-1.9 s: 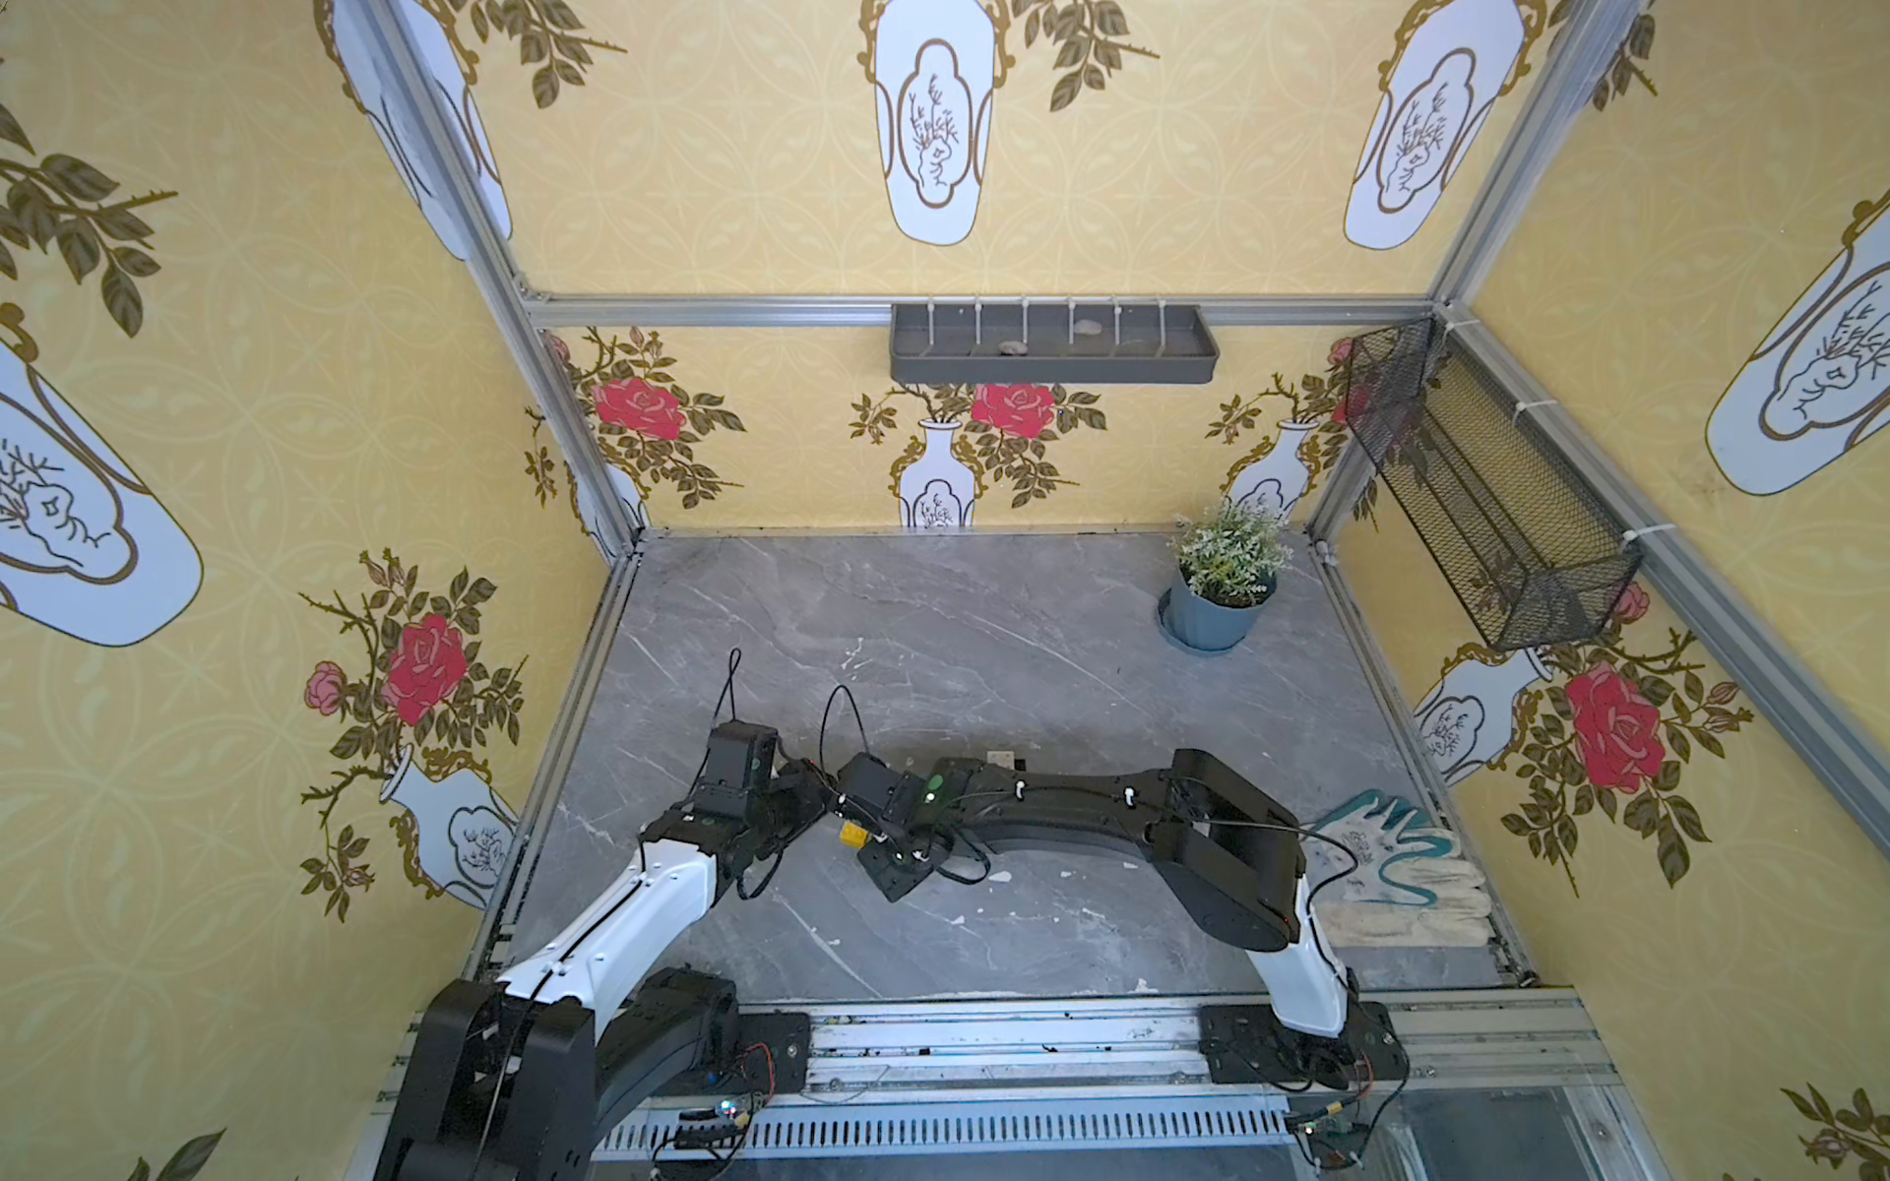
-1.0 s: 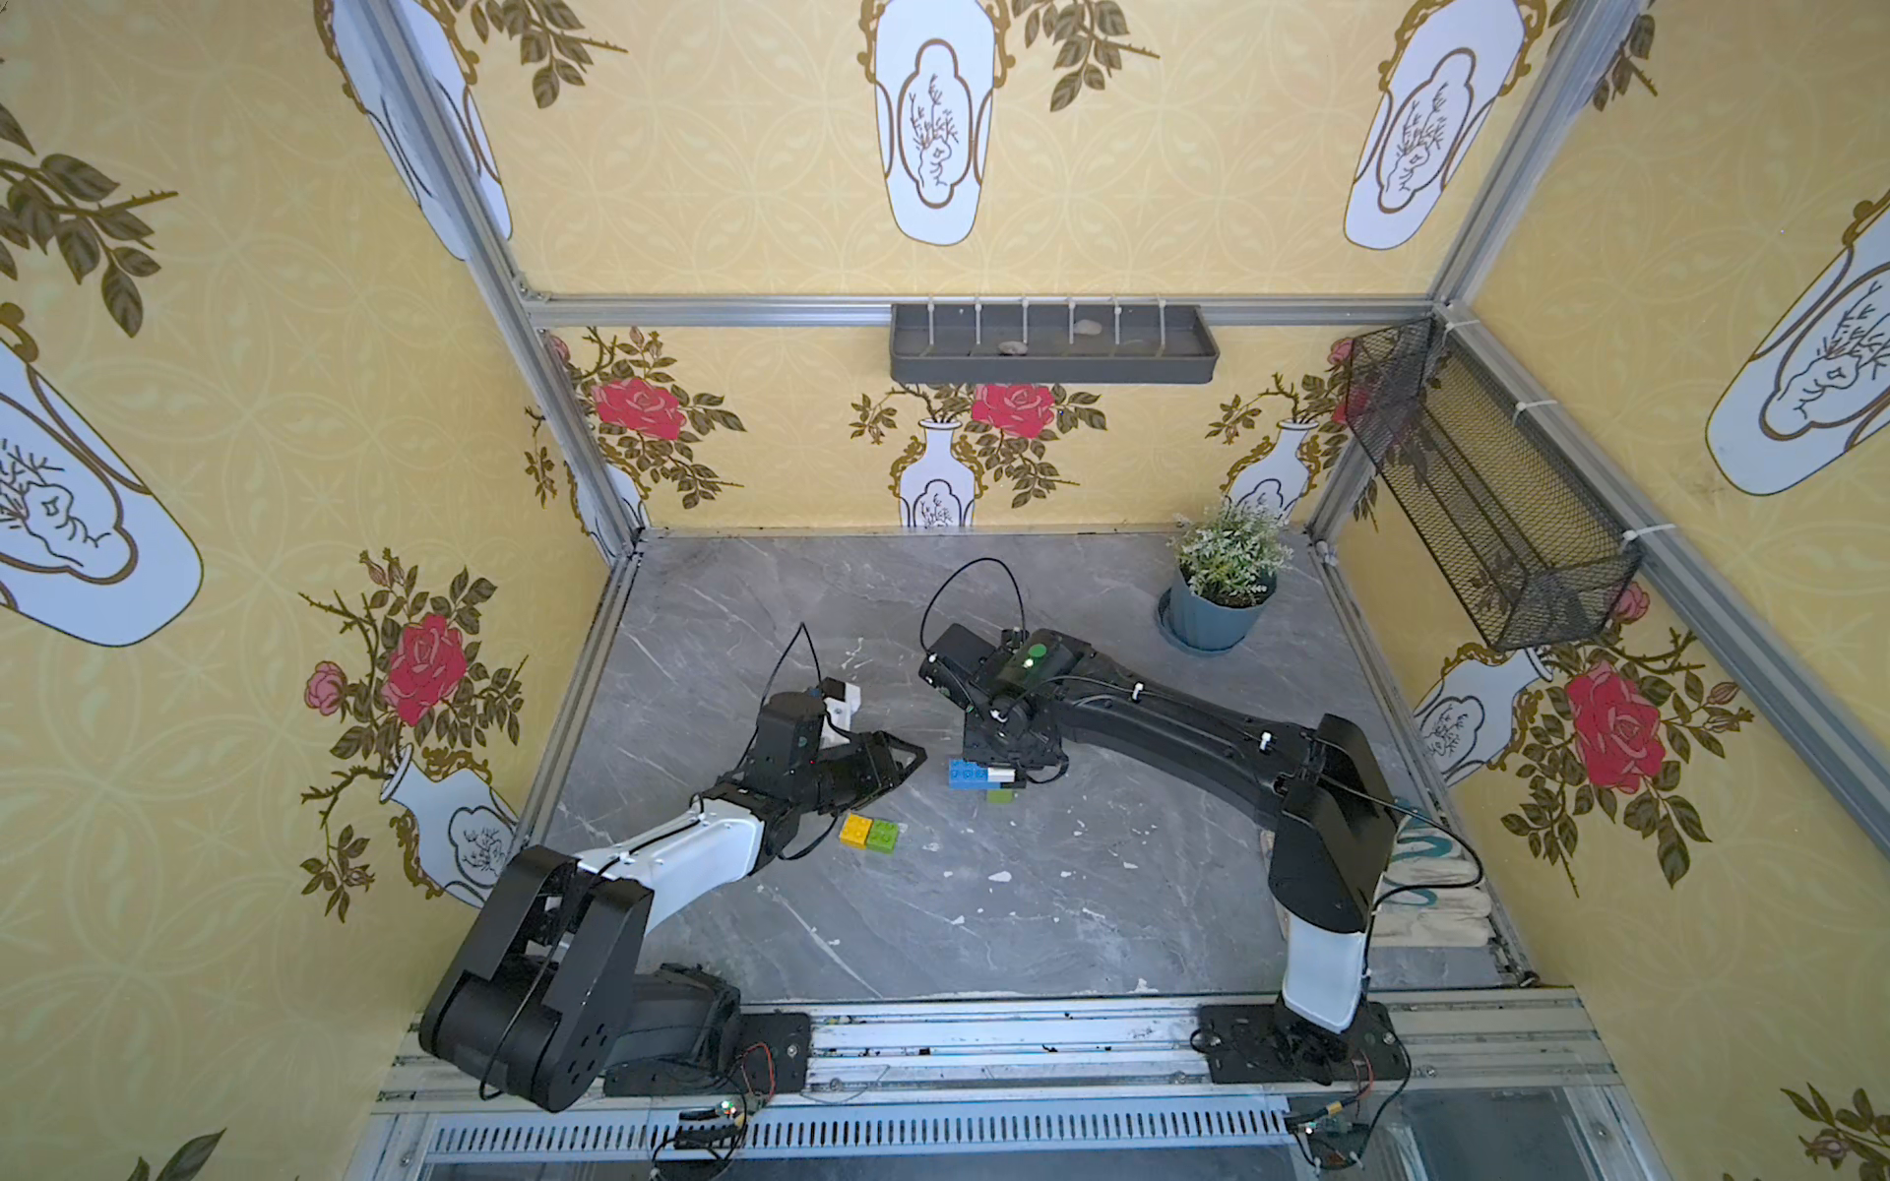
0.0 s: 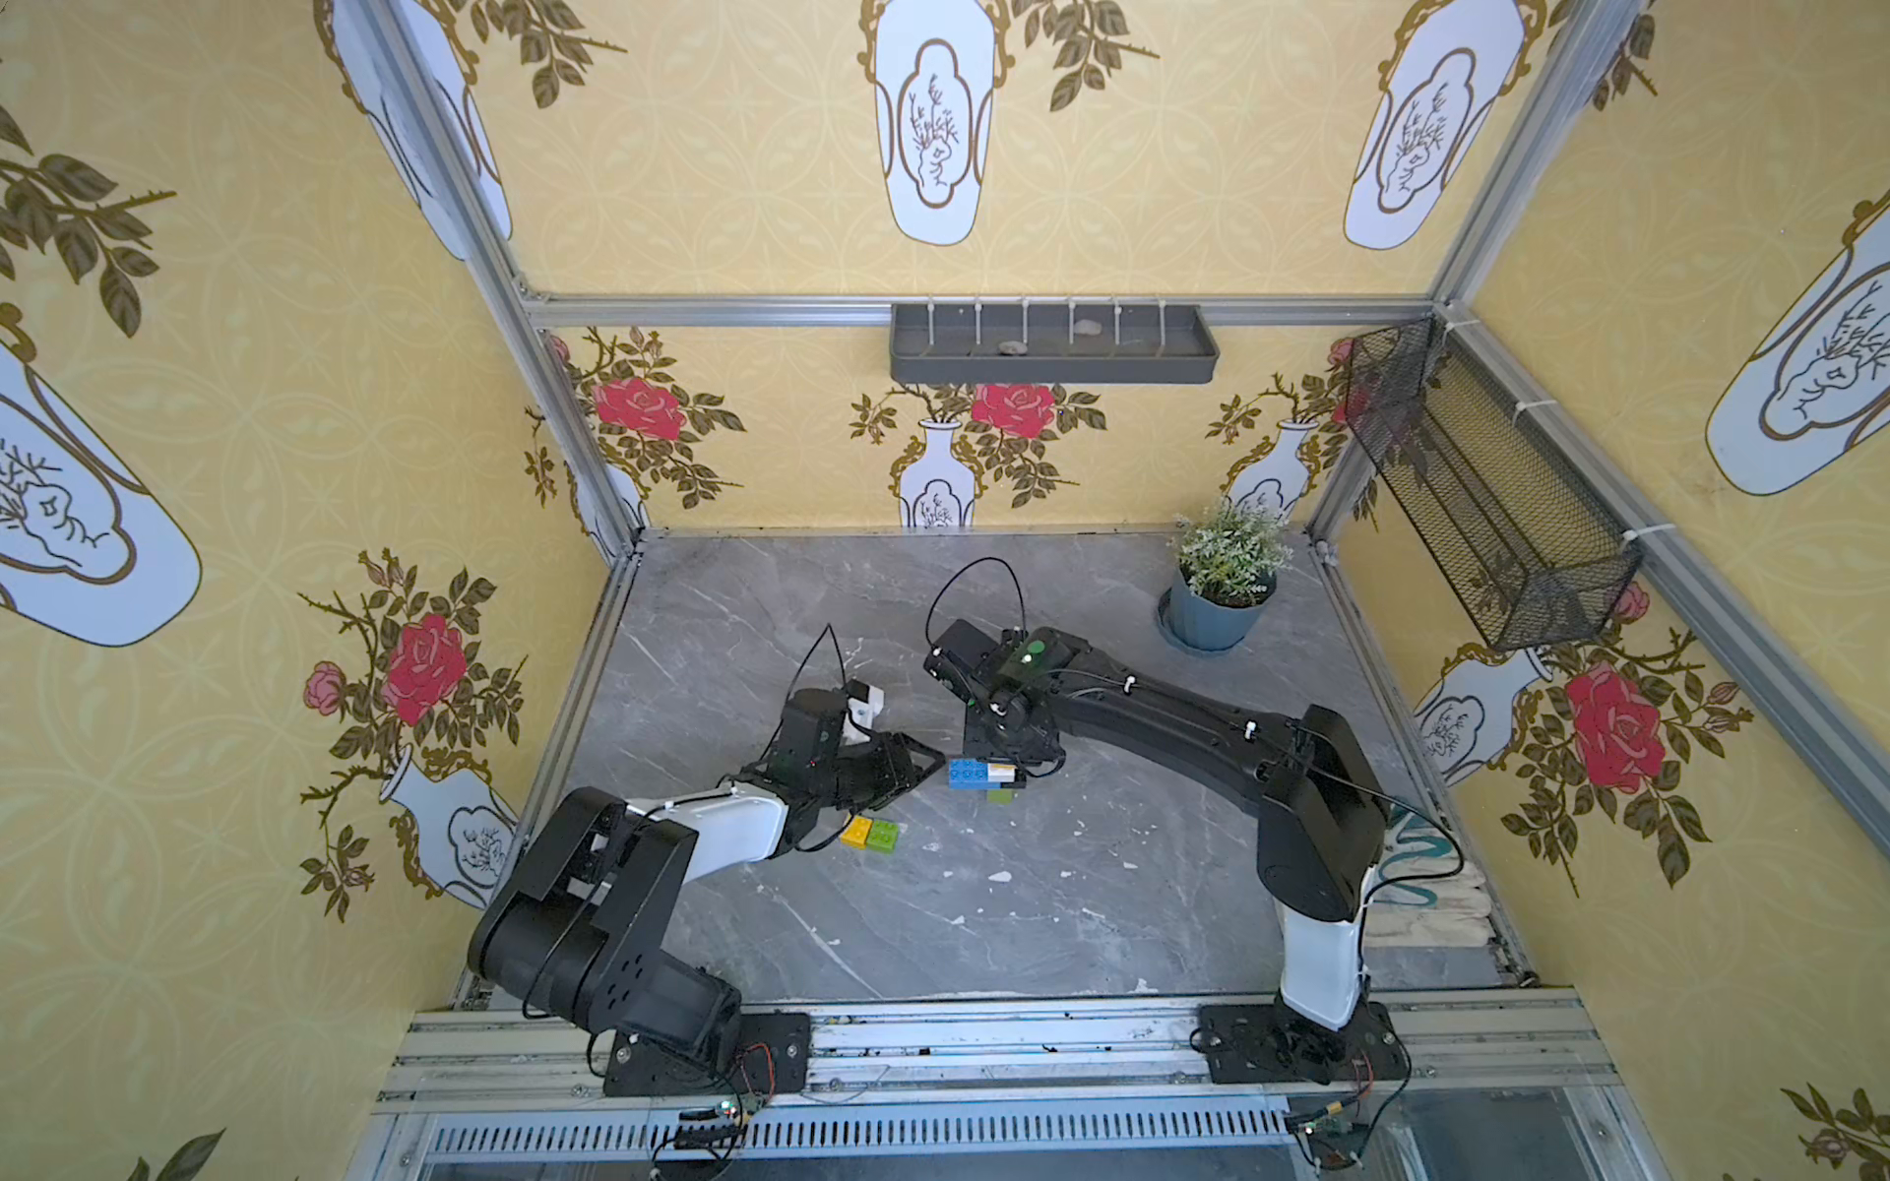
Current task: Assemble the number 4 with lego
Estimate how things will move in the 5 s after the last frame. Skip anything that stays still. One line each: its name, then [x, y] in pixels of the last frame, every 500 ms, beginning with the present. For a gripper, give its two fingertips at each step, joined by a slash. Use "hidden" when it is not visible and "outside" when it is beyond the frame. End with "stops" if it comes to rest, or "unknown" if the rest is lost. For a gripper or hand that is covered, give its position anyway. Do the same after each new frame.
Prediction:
robot's left gripper: [924, 773]/[944, 760] [924, 773]/[944, 761] [924, 775]/[944, 762] [925, 772]/[944, 760] [925, 773]/[944, 760] [926, 772]/[945, 759] [927, 770]/[945, 757] [927, 770]/[945, 758] [917, 755]/[937, 744] [829, 828]/[860, 813] [837, 832]/[873, 812]

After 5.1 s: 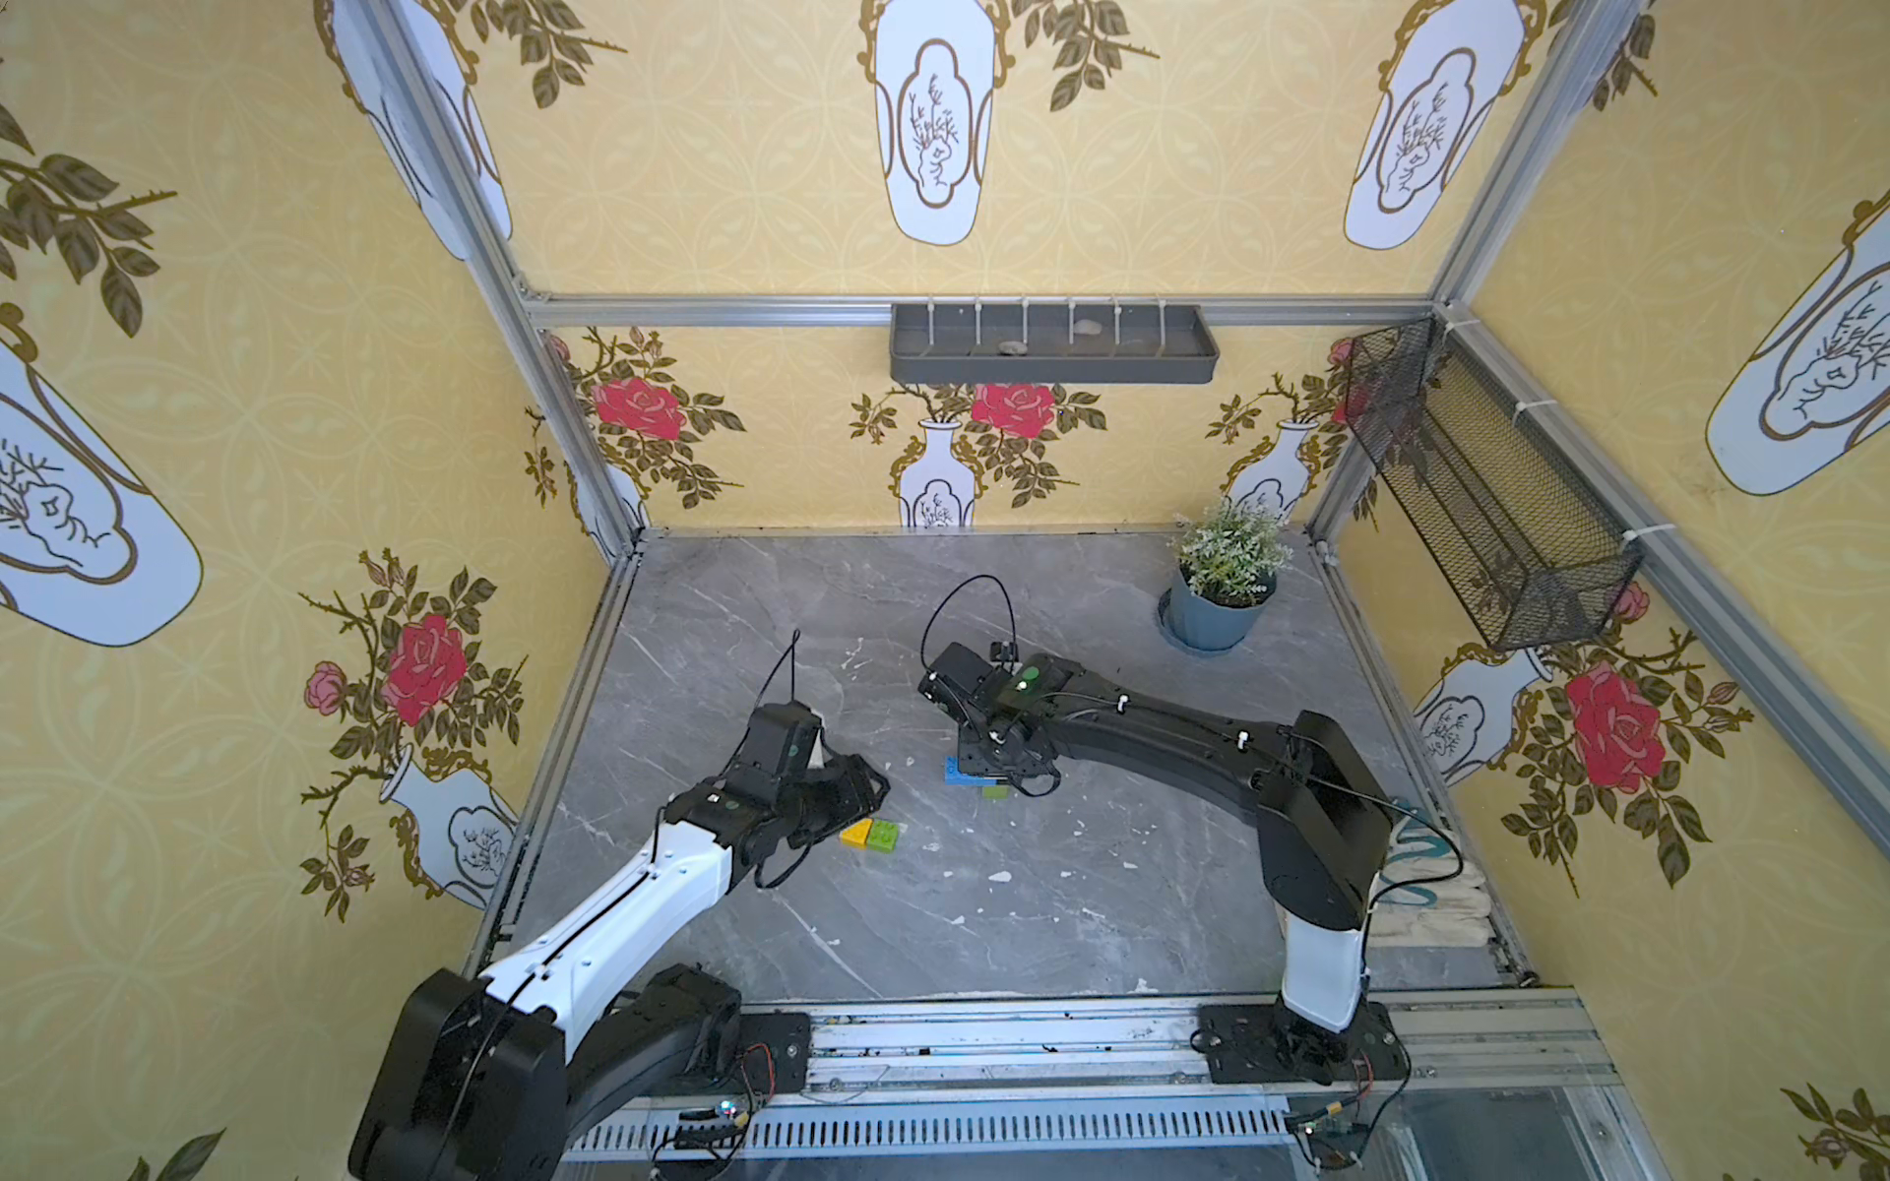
robot's left gripper: [853, 805]/[887, 786] [918, 749]/[941, 731] [923, 742]/[943, 724] [883, 755]/[901, 745] [851, 819]/[870, 810] [836, 850]/[864, 837] [842, 827]/[874, 821] [835, 837]/[865, 833] [836, 839]/[860, 835] [828, 837]/[865, 831] [827, 825]/[859, 818]

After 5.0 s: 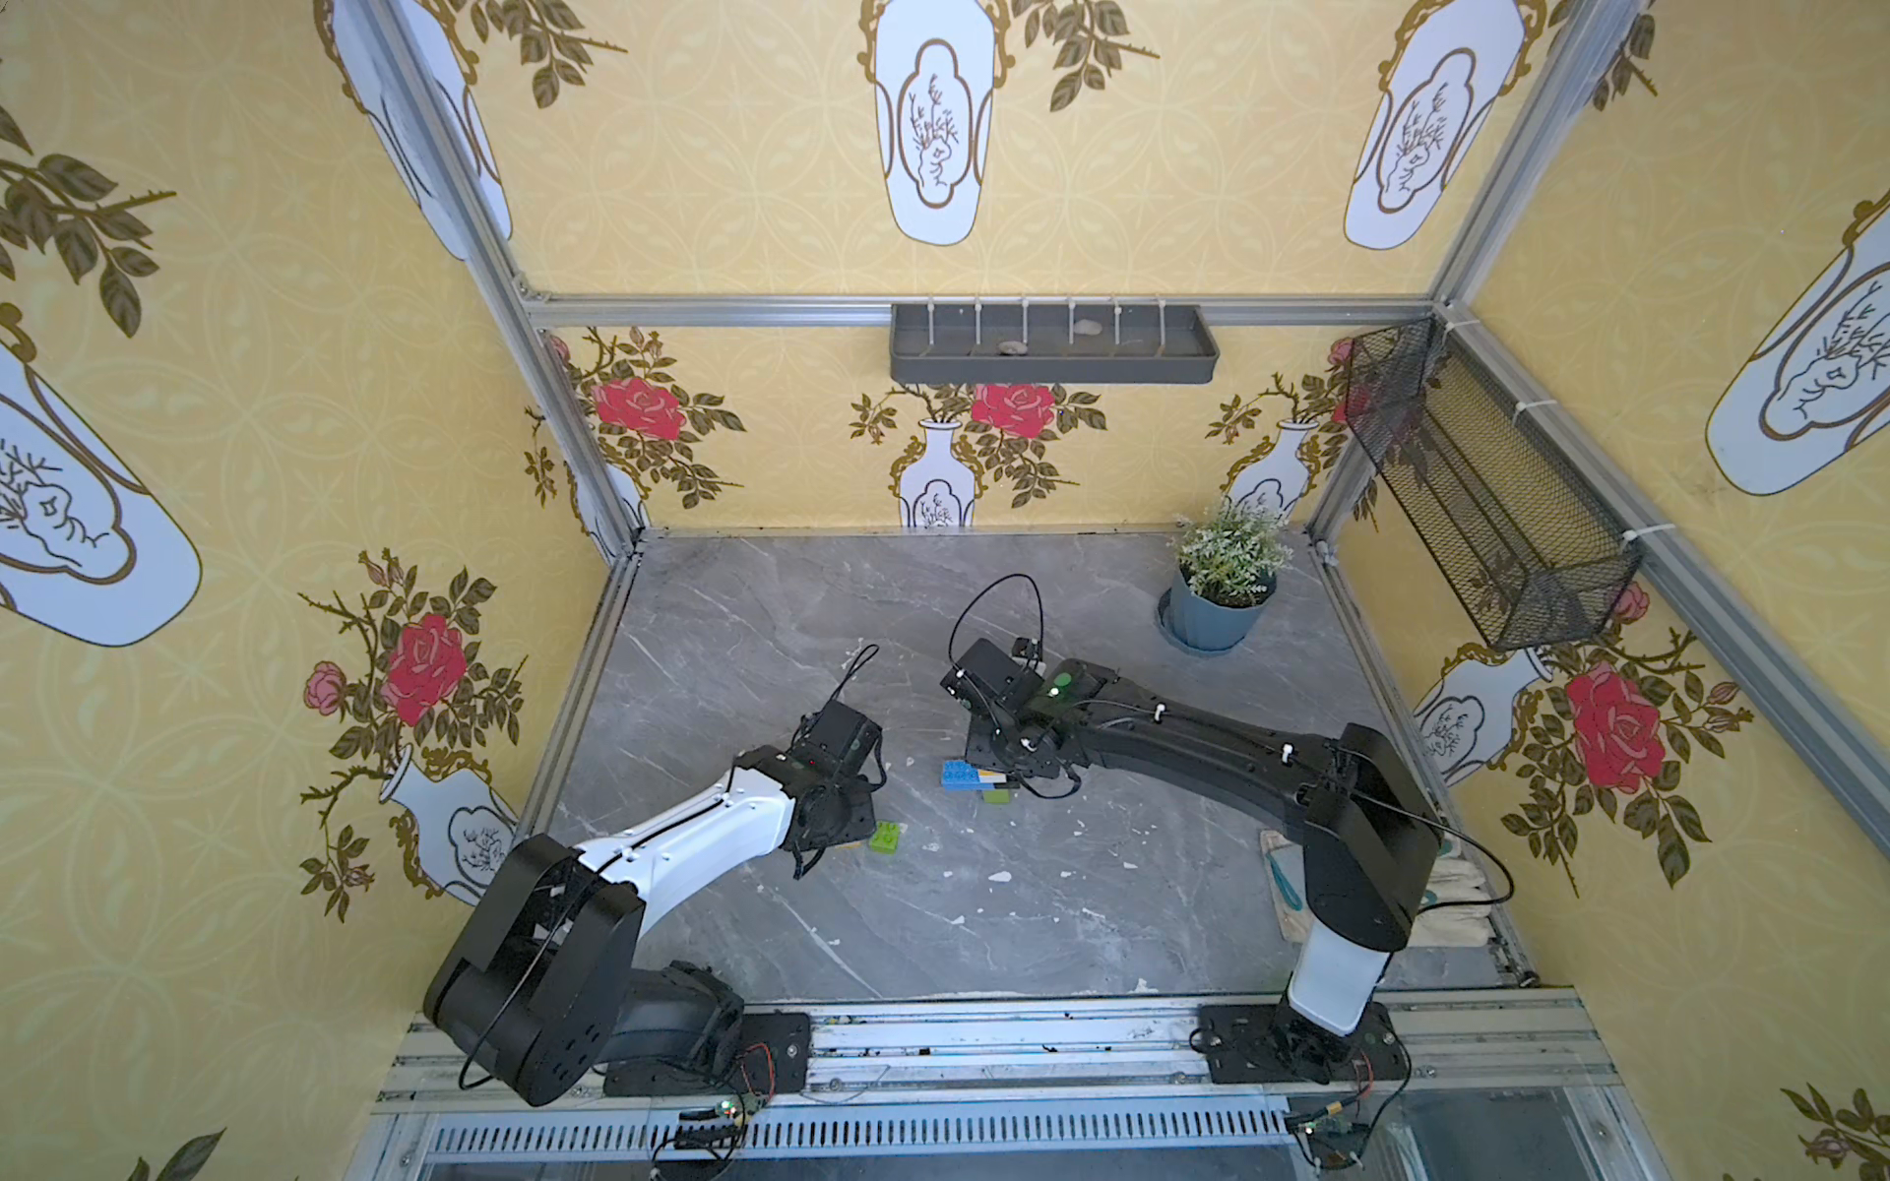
robot's left gripper: [827, 825]/[859, 818] [833, 836]/[860, 830] [842, 814]/[866, 808] [839, 812]/[862, 807] [839, 802]/[868, 795] [840, 808]/[865, 802] [837, 806]/[866, 799] [832, 806]/[870, 797] [849, 788]/[862, 784] [835, 799]/[872, 790] [831, 788]/[876, 777]

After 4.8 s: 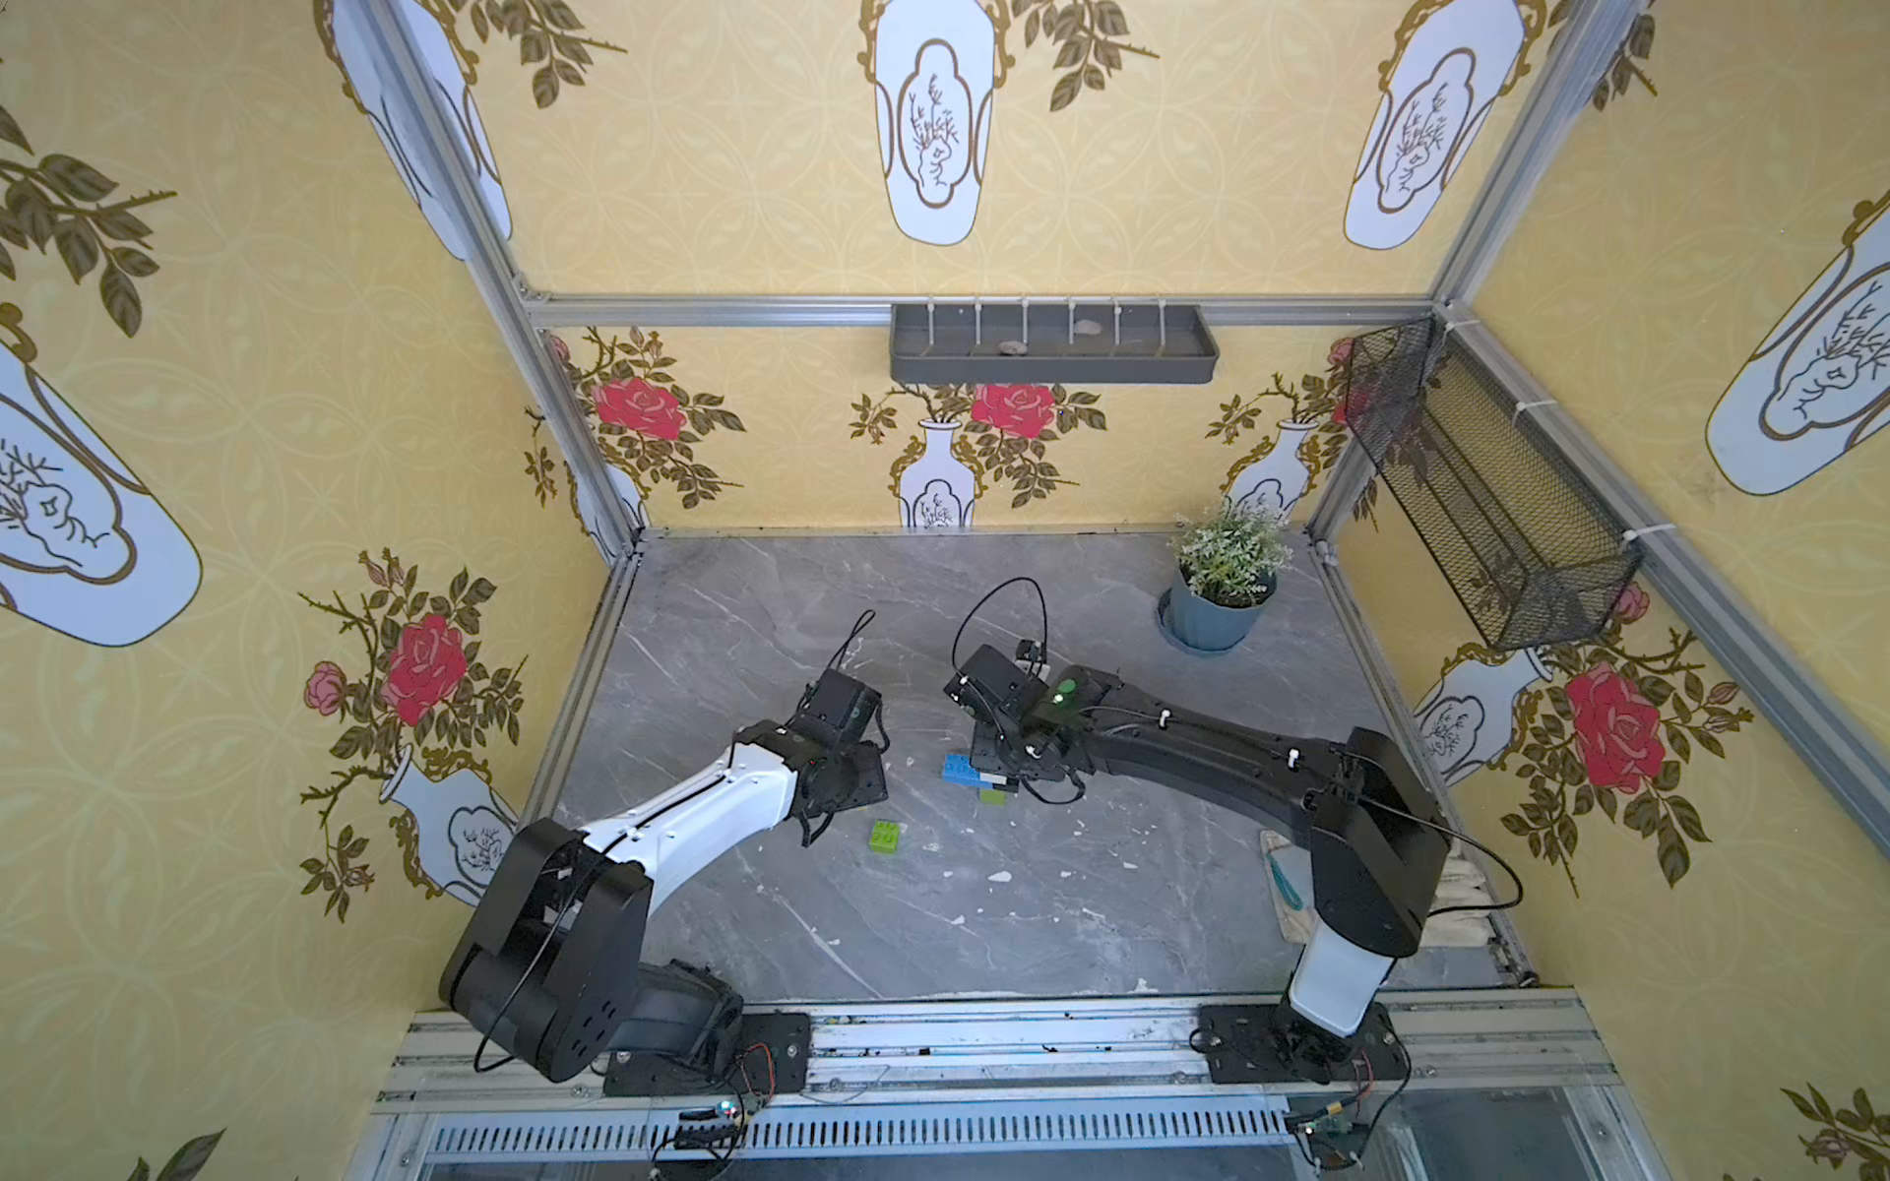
robot's left gripper: [833, 791]/[875, 780] [834, 800]/[874, 791] [843, 801]/[866, 796] [861, 771]/[882, 766] [912, 755]/[934, 753] [933, 751]/[954, 750] stops

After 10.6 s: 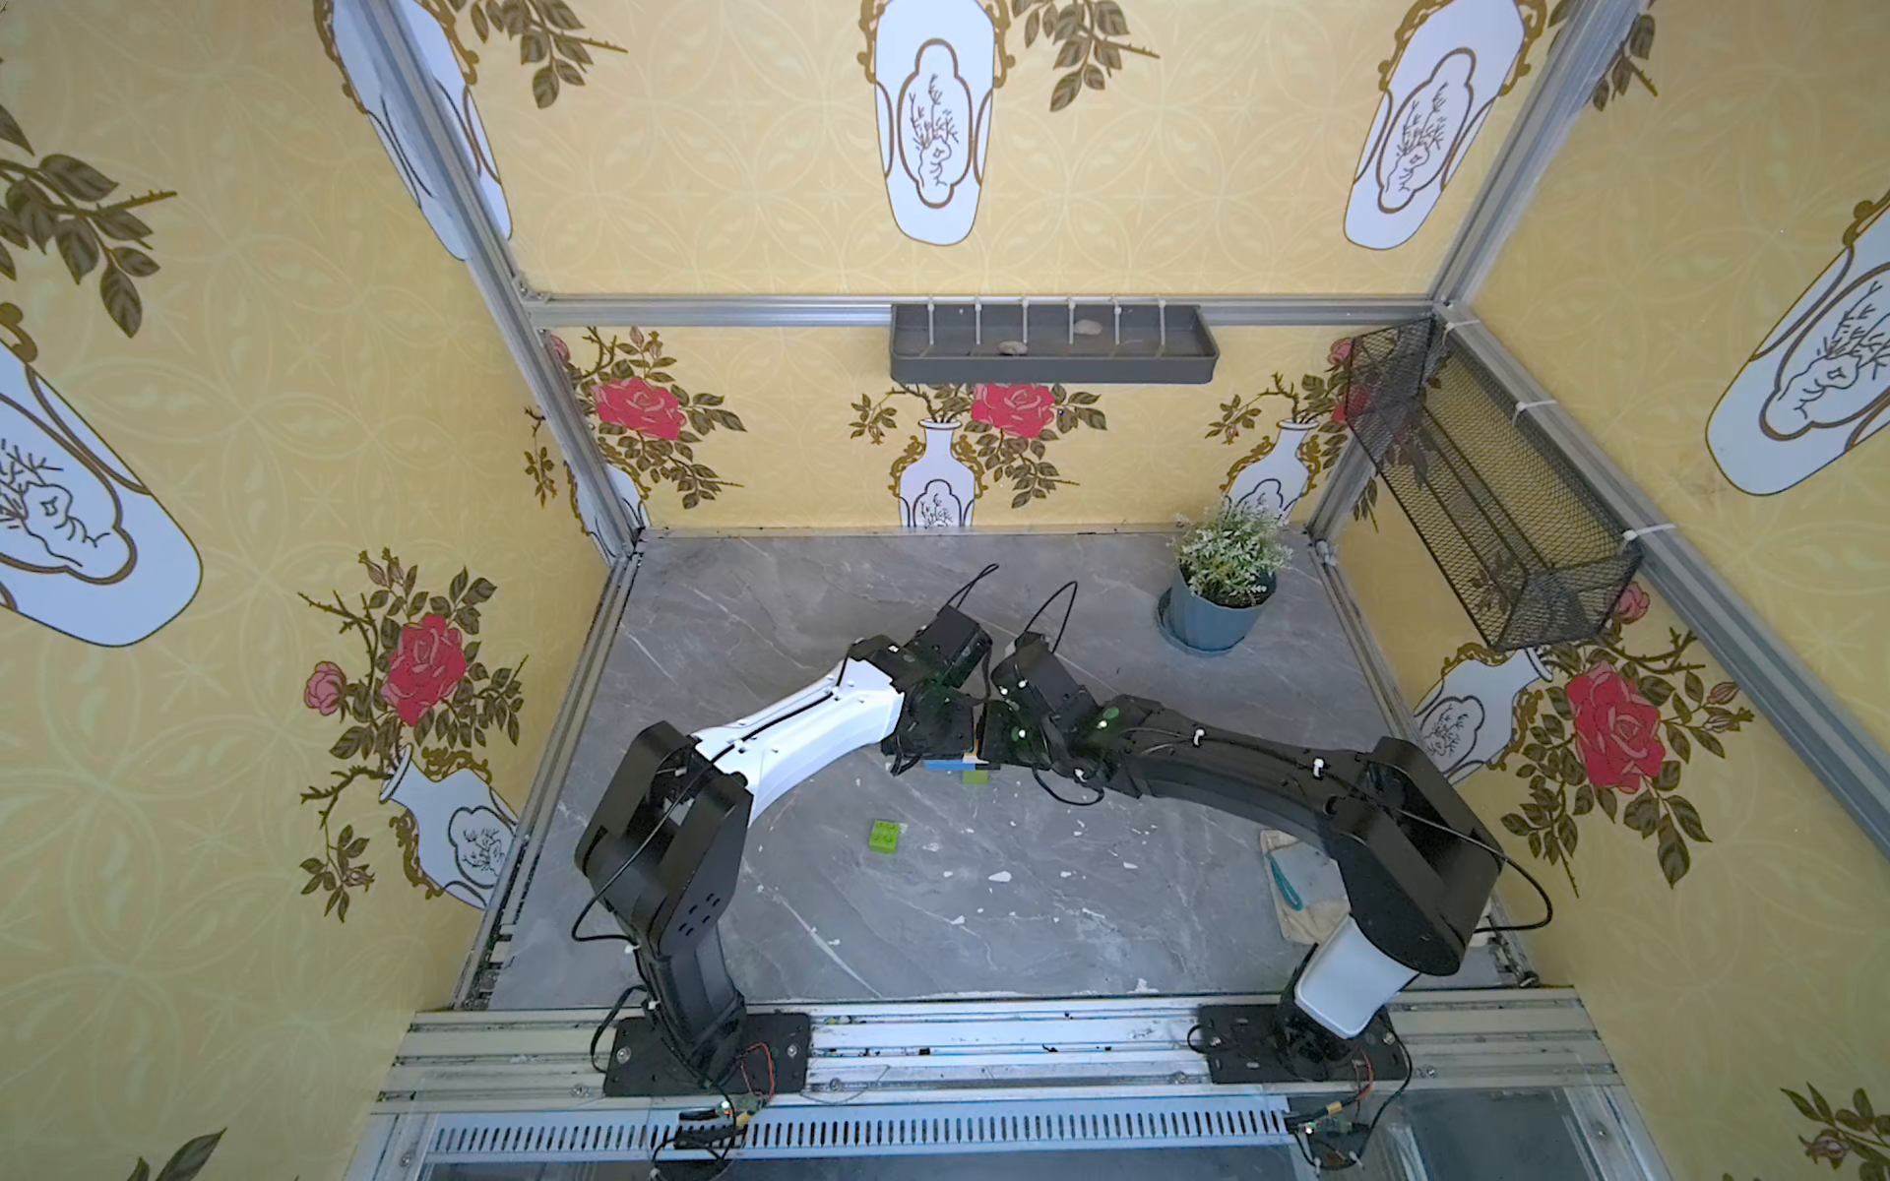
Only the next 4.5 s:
robot's left gripper: [929, 745]/[952, 744] [927, 747]/[950, 746] [927, 747]/[949, 747] [923, 751]/[946, 751] [923, 753]/[946, 753] [913, 728]/[959, 728] [849, 826]/[901, 820] [871, 838]/[912, 834] stops

